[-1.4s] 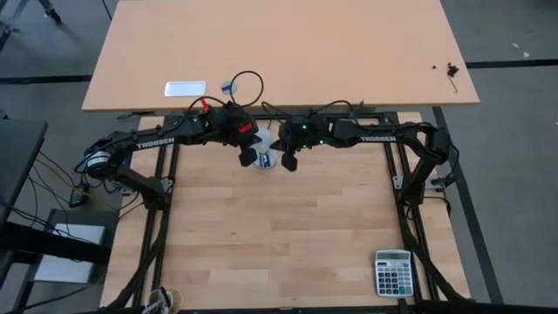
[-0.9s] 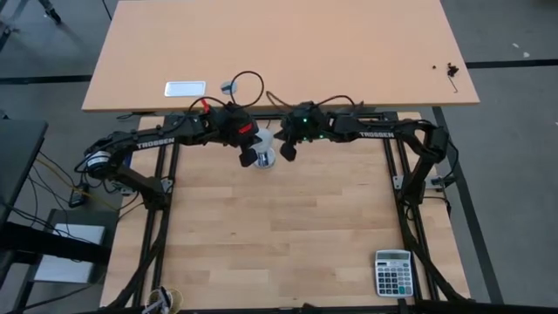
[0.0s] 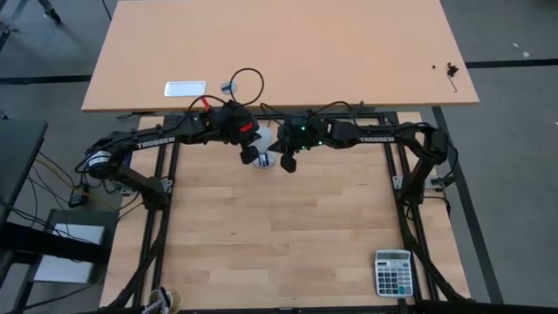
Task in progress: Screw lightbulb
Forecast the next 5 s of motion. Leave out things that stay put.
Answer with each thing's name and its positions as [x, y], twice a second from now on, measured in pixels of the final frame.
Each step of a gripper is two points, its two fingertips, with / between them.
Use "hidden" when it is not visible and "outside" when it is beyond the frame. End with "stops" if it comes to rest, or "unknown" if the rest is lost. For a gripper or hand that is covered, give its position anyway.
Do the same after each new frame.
robot's left gripper: [260, 135]/[260, 135] [257, 138]/[257, 138] [257, 138]/[257, 138] [257, 138]/[257, 138] [258, 139]/[258, 139] [260, 137]/[260, 137] [252, 122]/[252, 122] [251, 128]/[251, 128] [251, 131]/[251, 131] [254, 139]/[254, 139] [256, 135]/[256, 135]
robot's right gripper: [269, 149]/[269, 149] [272, 139]/[272, 139] [271, 144]/[271, 143] [269, 145]/[269, 145] [270, 138]/[270, 137] [272, 132]/[273, 131] [265, 150]/[265, 150] [266, 145]/[266, 145] [269, 139]/[269, 138] [275, 131]/[275, 131] [278, 123]/[278, 122]

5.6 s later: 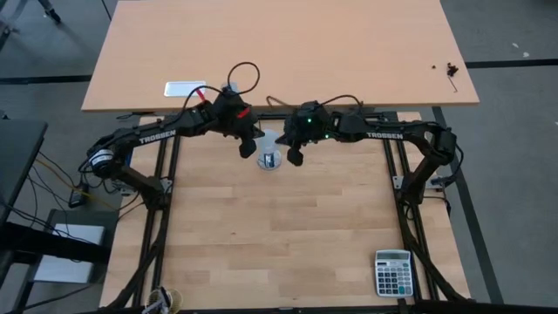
robot's right gripper: [276, 141]/[276, 140] [273, 151]/[273, 151] [278, 136]/[278, 136] [284, 127]/[284, 127] [283, 135]/[283, 135] [275, 147]/[275, 147] [277, 142]/[277, 141] [282, 125]/[282, 125] [275, 145]/[275, 145] [277, 139]/[277, 138] [280, 126]/[281, 126]

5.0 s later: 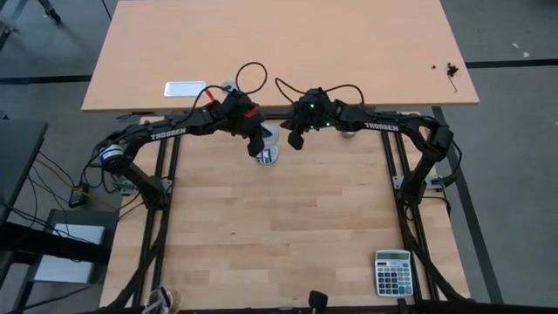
robot's left gripper: [271, 134]/[271, 134] [271, 127]/[271, 127] [270, 124]/[270, 124] [268, 118]/[268, 118] [273, 120]/[273, 120] [268, 126]/[268, 126] [266, 127]/[266, 127] [267, 128]/[267, 128] [264, 127]/[264, 127] [262, 133]/[262, 133] [263, 136]/[263, 136]
robot's right gripper: [280, 126]/[281, 126] [280, 128]/[280, 128] [278, 132]/[278, 132] [279, 132]/[279, 131] [277, 140]/[277, 140] [275, 146]/[275, 145] [275, 144]/[275, 144] [271, 145]/[271, 145] [269, 148]/[269, 147] [271, 143]/[271, 142] [277, 128]/[277, 128]

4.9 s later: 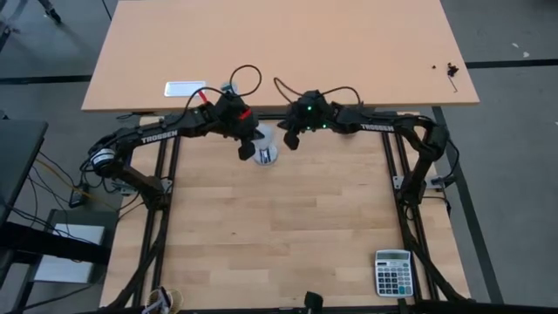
robot's right gripper: [277, 127]/[277, 126] [268, 147]/[268, 147] [274, 130]/[274, 130] [275, 131]/[275, 131] [273, 140]/[273, 139] [269, 144]/[269, 143] [268, 141]/[269, 141] [266, 145]/[266, 145] [266, 141]/[266, 141] [268, 137]/[268, 137] [273, 121]/[273, 121]

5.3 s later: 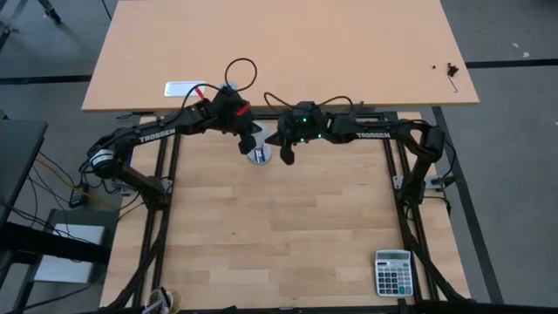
white light bulb: [257, 134] [257, 134] [257, 135] [257, 136] [257, 135] [259, 131] [261, 128] [263, 126] [261, 132] [259, 139] [260, 150]
chrome lamp socket base: [259, 153] [259, 153] [259, 153] [258, 153] [258, 154] [260, 153] [262, 151] [264, 148] [261, 154] [260, 160] [263, 167]
robot's left gripper: [261, 128]/[261, 128] [256, 127]/[256, 127] [255, 128]/[255, 128] [256, 130]/[256, 130] [257, 131]/[257, 131] [260, 127]/[260, 127] [257, 118]/[257, 118] [259, 143]/[259, 143] [252, 157]/[252, 157] [255, 165]/[255, 165] [256, 168]/[256, 168]
robot's right gripper: [265, 141]/[265, 140] [267, 139]/[267, 138] [283, 138]/[283, 135] [261, 151]/[265, 142] [253, 147]/[258, 136] [253, 144]/[257, 136] [260, 136]/[264, 128] [262, 138]/[266, 130] [259, 143]/[263, 135] [257, 150]/[260, 142] [261, 161]/[262, 151]

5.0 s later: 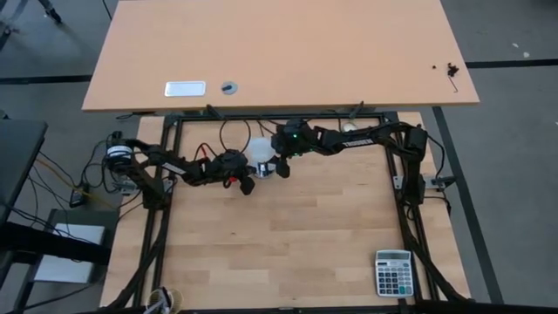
robot's left gripper: [256, 168]/[256, 168] [257, 169]/[257, 169] [257, 170]/[257, 170] [257, 169]/[257, 169] [261, 169]/[261, 169] [261, 166]/[261, 166] [260, 152]/[260, 152] [257, 139]/[257, 139] [257, 142]/[257, 142] [259, 142]/[259, 142] [260, 134]/[260, 134]
robot's right gripper: [261, 161]/[262, 151] [266, 153]/[267, 143] [262, 159]/[267, 146] [261, 160]/[266, 147] [272, 153]/[277, 140] [275, 150]/[275, 150] [271, 157]/[271, 156] [269, 155]/[269, 155] [274, 137]/[274, 137] [273, 145]/[273, 144] [270, 153]/[270, 153]

